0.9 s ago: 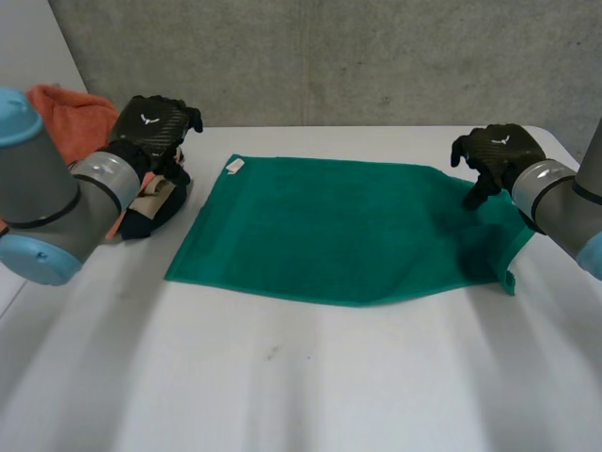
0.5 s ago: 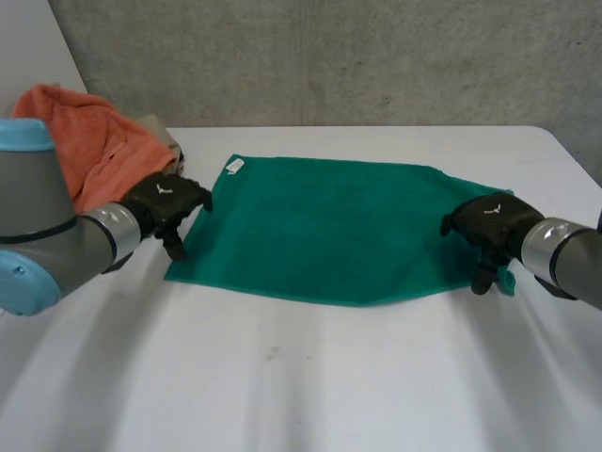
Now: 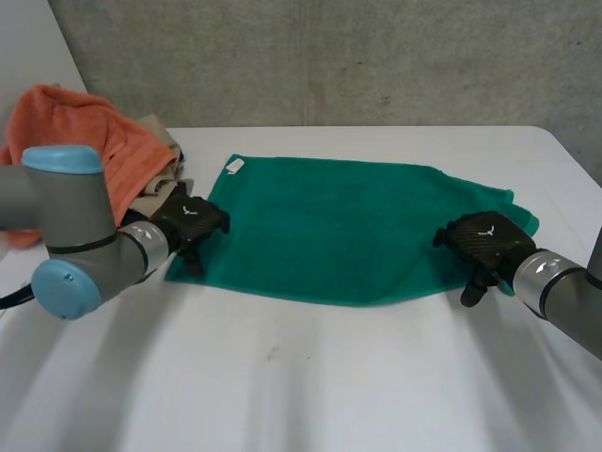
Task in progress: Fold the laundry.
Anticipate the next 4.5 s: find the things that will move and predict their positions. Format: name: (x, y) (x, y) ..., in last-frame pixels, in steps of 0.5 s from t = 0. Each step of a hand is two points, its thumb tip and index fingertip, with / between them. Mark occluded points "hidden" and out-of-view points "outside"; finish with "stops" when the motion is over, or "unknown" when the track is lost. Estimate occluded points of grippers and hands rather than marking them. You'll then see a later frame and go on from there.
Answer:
left black-gloved robot hand: (198, 274)/(226, 231) (203, 273)/(230, 232) (209, 271)/(235, 233) (223, 294)/(266, 235) (228, 280)/(264, 234) (229, 283)/(266, 240) (232, 278)/(267, 234) (237, 282)/(274, 240) (245, 282)/(281, 243) (267, 285)/(305, 248)

